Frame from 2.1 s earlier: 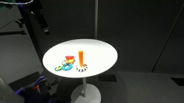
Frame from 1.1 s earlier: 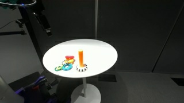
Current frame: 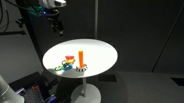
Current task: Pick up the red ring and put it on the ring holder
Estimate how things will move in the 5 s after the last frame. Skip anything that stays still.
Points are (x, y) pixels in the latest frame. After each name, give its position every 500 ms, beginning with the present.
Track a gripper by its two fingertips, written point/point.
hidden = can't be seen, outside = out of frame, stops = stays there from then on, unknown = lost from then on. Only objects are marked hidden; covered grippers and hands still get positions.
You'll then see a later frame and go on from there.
gripper: (61, 37)/(56, 33) (63, 40)/(57, 37) (64, 42)/(58, 39) (64, 44)/(58, 41) (67, 50)/(61, 47) (69, 54)/(63, 50) (71, 56)/(66, 53) (73, 57)/(68, 54) (73, 59)/(69, 55) (73, 59)/(70, 56) (72, 59)/(70, 57)

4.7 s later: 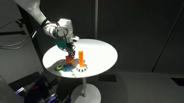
red ring: (70, 58) (70, 57) (69, 57) (70, 57) (73, 56) (79, 56) (89, 60) (90, 61) stops
gripper: (73, 59)/(70, 56) (72, 59)/(70, 57) (72, 59)/(70, 57) (72, 58)/(71, 57) (74, 56)/(72, 55) (76, 52)/(75, 50) (79, 47)/(77, 46) (80, 48)/(77, 46) (81, 50)/(77, 46) (83, 52)/(78, 48) (84, 52)/(80, 48)

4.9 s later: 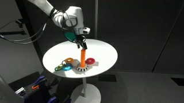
gripper: (84, 53)/(79, 49) (86, 50)/(81, 46) (86, 48)/(82, 45) (86, 51)/(82, 47) (87, 53)/(83, 50) (88, 56)/(83, 52) (88, 58)/(83, 55) (90, 58)/(84, 55) (90, 58)/(84, 54) stops

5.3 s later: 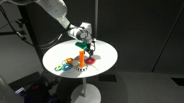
red ring: (90, 61) (90, 61) (90, 60) (90, 56) (91, 52) (90, 45) (86, 42) (82, 41) (80, 42) (81, 45) (81, 47)
gripper: (90, 58)/(85, 55) (90, 59)/(85, 56) (89, 60)/(85, 57) (89, 59)/(87, 58) (91, 54)/(89, 53) (89, 46)/(87, 45) (85, 41)/(82, 40) (80, 41)/(77, 41) (79, 43)/(76, 42) (79, 45)/(77, 45) (80, 48)/(78, 47)

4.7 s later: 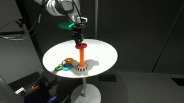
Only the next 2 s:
red ring: (81, 46) (82, 47) (82, 50) (82, 59) (83, 65)
gripper: (80, 47)/(78, 46) (81, 49)/(78, 48) (81, 49)/(78, 48) (81, 49)/(76, 47) (81, 51)/(74, 47)

